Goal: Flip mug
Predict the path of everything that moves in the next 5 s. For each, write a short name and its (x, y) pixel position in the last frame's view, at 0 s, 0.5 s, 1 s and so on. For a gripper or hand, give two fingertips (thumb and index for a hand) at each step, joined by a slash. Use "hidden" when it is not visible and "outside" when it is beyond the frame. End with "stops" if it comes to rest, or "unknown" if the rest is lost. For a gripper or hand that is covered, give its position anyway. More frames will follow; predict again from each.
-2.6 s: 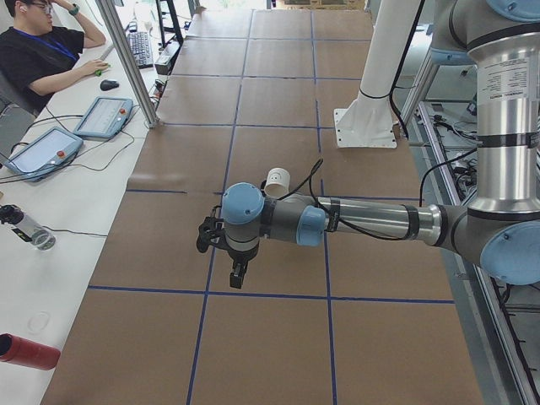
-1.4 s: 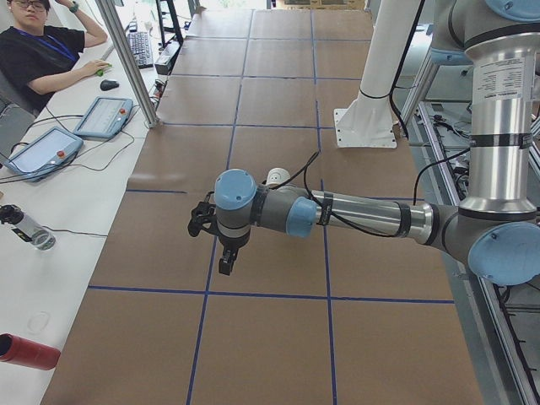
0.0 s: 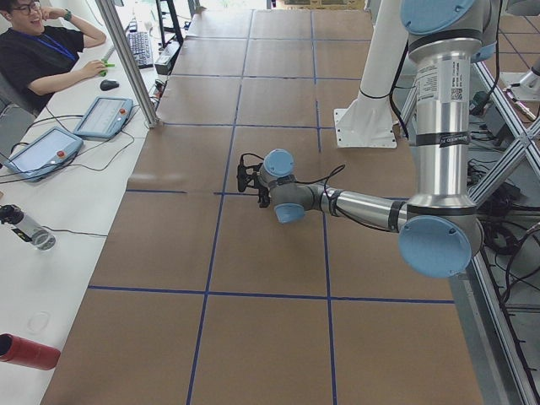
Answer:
white mug with black handle: hidden hidden (276, 184) (276, 183) (275, 181) (275, 179) (272, 162) (266, 136) (263, 127) (261, 119) (261, 115)
robot's left gripper: (260, 202)/(259, 179) (266, 194)/(265, 171) (269, 194)/(271, 171) (273, 192)/(275, 170) (273, 186)/(274, 166) (277, 173)/(277, 168) (280, 154)/(280, 153) (268, 131)/(267, 130) (255, 116)/(255, 114) (252, 108)/(251, 107) (260, 112)/(259, 112)

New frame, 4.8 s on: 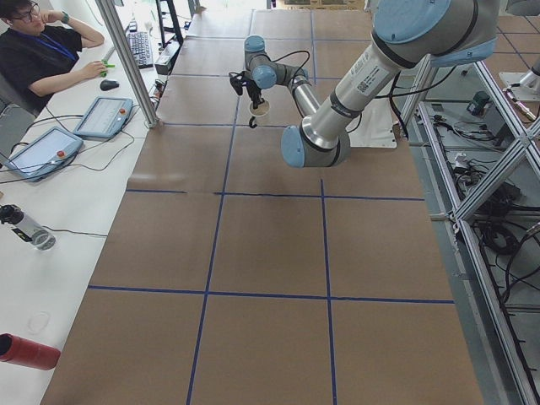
white mug with black handle: (259, 114) (264, 116) (268, 118) (272, 119) (272, 119) hidden hidden hidden (272, 119) stops
hand on the left: (42, 19)/(35, 12) (42, 19)/(35, 12) (42, 19)/(35, 12) (42, 19)/(35, 12) (42, 18)/(35, 10) (42, 18)/(35, 11) (42, 18)/(36, 11) (43, 17)/(36, 10) (43, 15)/(36, 9) (43, 14)/(36, 6) (51, 12)/(47, 5)
robot's left gripper: (256, 109)/(255, 109) (264, 115)/(264, 114) (267, 118)/(265, 115) (271, 112)/(263, 101) (264, 111)/(258, 96) (241, 145)/(243, 128) (217, 207)/(230, 189) (215, 291)/(233, 264) (226, 315)/(239, 283) (225, 304)/(234, 272) (223, 297)/(232, 266)

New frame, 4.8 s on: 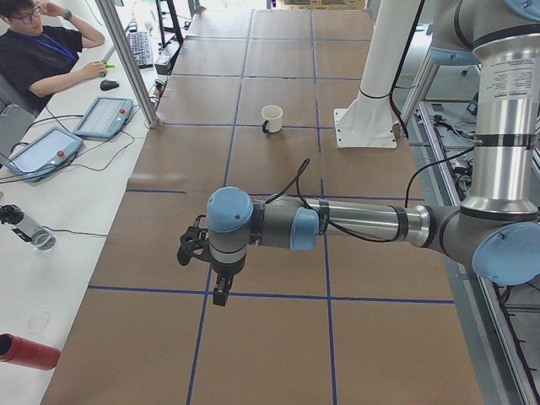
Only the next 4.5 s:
hand on the left: (43, 13)/(36, 5) (62, 11)/(60, 4) (74, 22)/(73, 16) (78, 36)/(75, 33) (79, 48)/(75, 47) (80, 59)/(74, 62) (76, 57)/(69, 61) (66, 45)/(61, 46) (56, 32)/(53, 30) (43, 12)/(36, 7)
robot's left gripper: (222, 299)/(232, 267) (224, 294)/(234, 264) (224, 292)/(234, 262) (221, 289)/(233, 260) stops

